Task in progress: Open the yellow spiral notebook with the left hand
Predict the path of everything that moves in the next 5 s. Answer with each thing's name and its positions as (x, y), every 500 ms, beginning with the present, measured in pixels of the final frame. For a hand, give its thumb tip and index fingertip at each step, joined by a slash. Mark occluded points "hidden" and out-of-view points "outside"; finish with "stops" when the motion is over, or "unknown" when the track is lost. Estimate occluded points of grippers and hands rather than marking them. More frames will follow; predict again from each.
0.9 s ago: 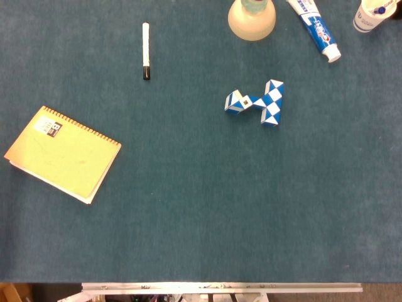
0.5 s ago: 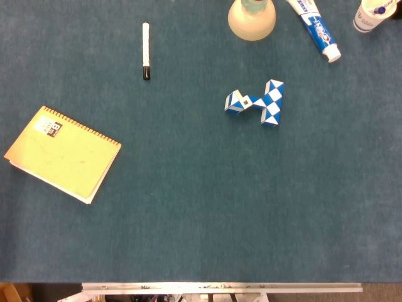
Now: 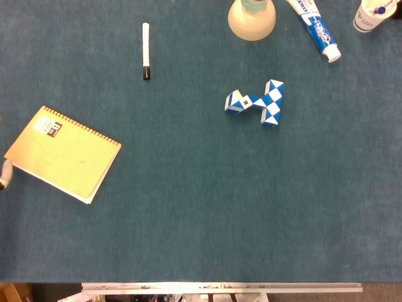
yellow spiral notebook: (65, 153) (65, 153) (65, 153) (65, 153) (81, 160) (104, 172) stops
left robot hand: (8, 160)/(0, 119) (17, 157)/(7, 128) (32, 149)/(22, 127) (39, 142)/(28, 122) (60, 141)/(51, 119) (100, 145)/(95, 119) (74, 159)/(94, 115) (64, 180)/(90, 144) (63, 191)/(91, 162) (72, 189)/(97, 165) (80, 191)/(104, 167)

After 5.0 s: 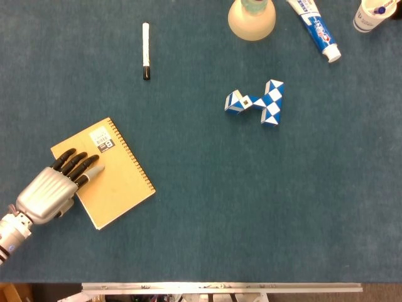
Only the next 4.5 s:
yellow spiral notebook: (104, 172) (111, 168) (121, 160) (121, 157) (93, 159) (72, 169) (87, 162) (109, 155) (116, 157) (116, 157)
left robot hand: (80, 191)/(104, 167) (95, 187)/(119, 162) (105, 178)/(125, 160) (104, 170)/(117, 162) (75, 165)/(86, 159) (82, 165)/(94, 161) (123, 161)/(135, 159) (155, 167)/(175, 162) (156, 176)/(186, 159) (34, 150)/(45, 107)

